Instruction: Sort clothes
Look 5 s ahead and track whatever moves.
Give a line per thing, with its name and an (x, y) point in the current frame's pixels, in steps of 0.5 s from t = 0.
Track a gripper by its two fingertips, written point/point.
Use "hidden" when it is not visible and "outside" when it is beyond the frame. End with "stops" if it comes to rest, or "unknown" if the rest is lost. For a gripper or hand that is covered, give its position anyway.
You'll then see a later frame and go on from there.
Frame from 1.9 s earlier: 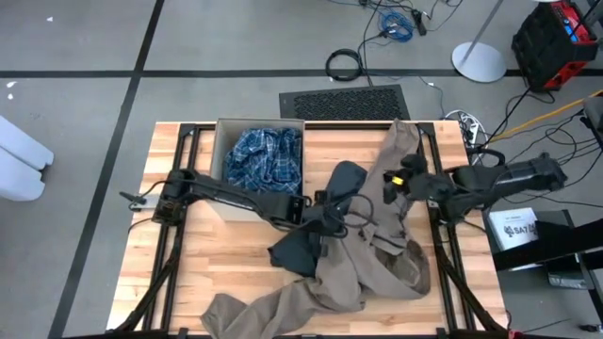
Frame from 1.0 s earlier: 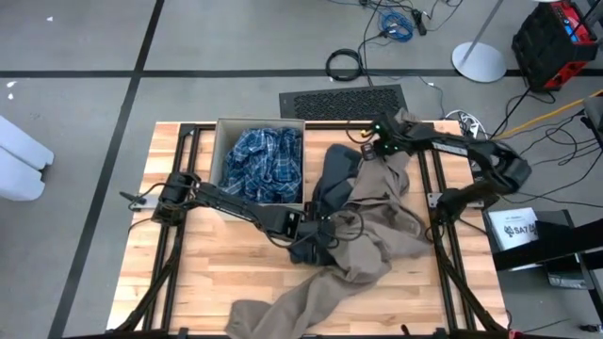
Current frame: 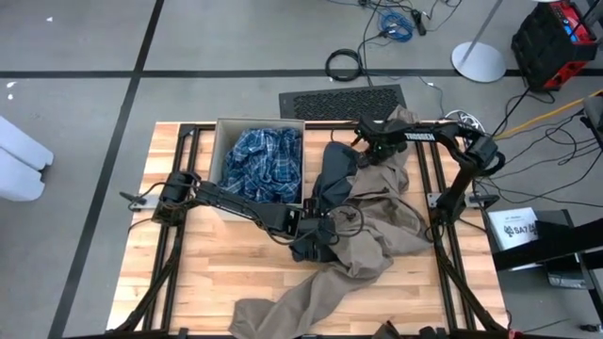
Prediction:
grey-brown trousers: (351, 240) (351, 241) (351, 241) (353, 239) (354, 237) (353, 239) (352, 241) (353, 242) (350, 246) (346, 252) (343, 252)
robot's right gripper: (374, 163)/(380, 160) (374, 149)/(375, 149) (377, 144)/(378, 144) (380, 138)/(389, 135) (380, 152)/(394, 150) (374, 159)/(381, 157) (373, 159)/(373, 159) (374, 156)/(374, 156) (365, 202)/(365, 202) (363, 236)/(363, 236) (351, 239)/(351, 239)

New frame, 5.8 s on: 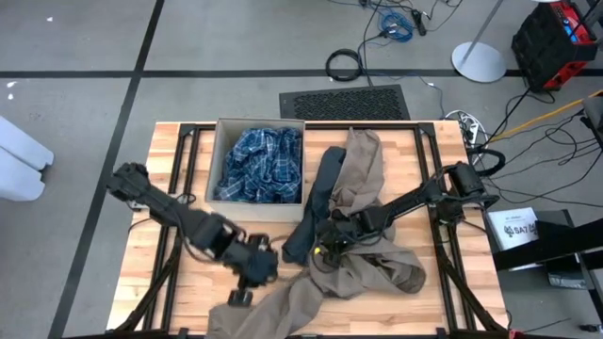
grey-brown trousers: (339, 251) (339, 251) (340, 254) (340, 255) (341, 253) (350, 244) (357, 238) (360, 236) (366, 232) stops
robot's left gripper: (267, 276)/(265, 282) (264, 303)/(262, 312) (261, 298)/(262, 308) (264, 312)/(265, 322) (269, 308)/(269, 308) (290, 291)/(290, 291) (307, 257)/(307, 257) (310, 247)/(310, 247) (326, 232)/(326, 232) (339, 225)/(339, 225) (337, 234)/(337, 234)
robot's right gripper: (324, 246)/(324, 246) (322, 245)/(322, 245) (322, 249)/(322, 249) (323, 252)/(323, 252) (321, 247)/(321, 247) (316, 247)/(316, 247) (312, 250)/(312, 250) (310, 248)/(311, 239) (329, 251)/(331, 236) (340, 222)/(346, 208) (358, 207)/(365, 193)

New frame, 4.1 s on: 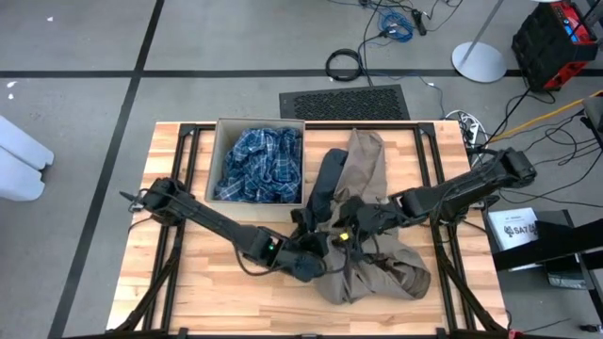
robot's left gripper: (328, 231)/(328, 231) (340, 221)/(340, 221) (342, 234)/(342, 234) (363, 216)/(363, 216) (358, 201)/(358, 201) (350, 210)/(350, 210) stops
robot's right gripper: (329, 243)/(332, 228) (347, 218)/(353, 205) (355, 210)/(362, 195) (362, 211)/(368, 197) (360, 196)/(366, 182) (367, 140)/(380, 134) (364, 145)/(376, 141) (365, 156)/(370, 153) (366, 154)/(366, 154) (383, 212)/(383, 212) (368, 242)/(368, 242)

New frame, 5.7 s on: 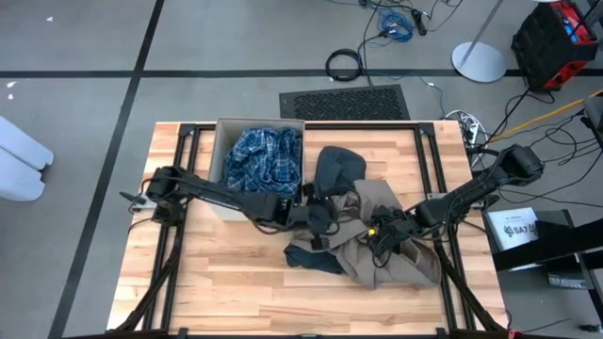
grey-brown trousers: (380, 239) (382, 238) (383, 238) (383, 240) (383, 241) (383, 241) (380, 243) (378, 244) (380, 238) (379, 228) (372, 222)
robot's left gripper: (335, 208)/(336, 213) (326, 231)/(325, 238) (326, 231)/(322, 247) (324, 245)/(317, 260) (330, 250)/(327, 258) (333, 247)/(333, 248) (342, 243)/(342, 243) stops
robot's right gripper: (371, 238)/(371, 238) (371, 240)/(371, 240) (371, 240)/(371, 240) (371, 241)/(371, 241) (369, 242)/(369, 242) (366, 244)/(366, 244) (359, 249)/(362, 245) (359, 258)/(362, 248) (365, 246)/(370, 238) (368, 224)/(376, 213) (363, 219)/(364, 217)

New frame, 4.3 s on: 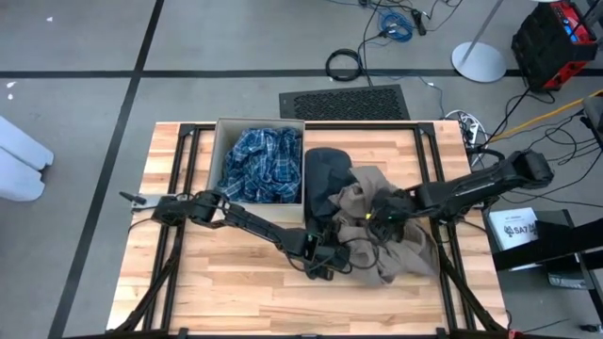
grey-brown trousers: (382, 230) (375, 224) (369, 225) (356, 203) (316, 157) (275, 148) (266, 156) (267, 159) stops
dark blue garment: (327, 207) (324, 204) (324, 206) (326, 203) (296, 186) (260, 179) (247, 178) (244, 178) stops
robot's left gripper: (342, 245)/(342, 245) (341, 245)/(341, 245) (342, 237)/(342, 238) (352, 215)/(352, 216) (332, 159)/(333, 159) (269, 143)/(269, 143) (260, 155)/(260, 155) (263, 167)/(264, 169) (250, 162)/(255, 169) (238, 152)/(242, 158) (238, 164)/(241, 171)
robot's right gripper: (372, 225)/(379, 215) (363, 220)/(369, 213) (360, 228)/(360, 228) (341, 213)/(341, 212) (313, 165)/(313, 165) (260, 157)/(260, 156) (260, 167)/(260, 167) stops

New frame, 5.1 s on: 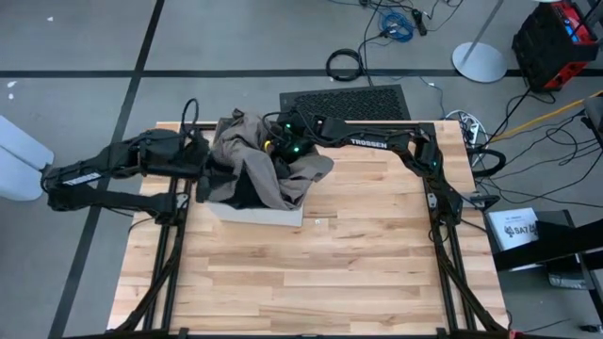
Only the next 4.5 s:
robot's left gripper: (237, 168)/(238, 175) (227, 160)/(228, 168) (237, 170)/(240, 177) (240, 187)/(241, 193) (230, 173)/(231, 180) (214, 151)/(216, 158) (233, 211)/(227, 219) (255, 267)/(248, 276) (249, 270)/(243, 280) (249, 255)/(245, 266)
robot's right gripper: (262, 170)/(262, 170) (262, 170)/(262, 170) (262, 170)/(262, 169) (262, 170)/(262, 169) (262, 170)/(262, 169) (262, 171)/(262, 170) (263, 163)/(263, 163) (264, 160)/(264, 159) (279, 140)/(279, 140) (253, 159)/(253, 158)

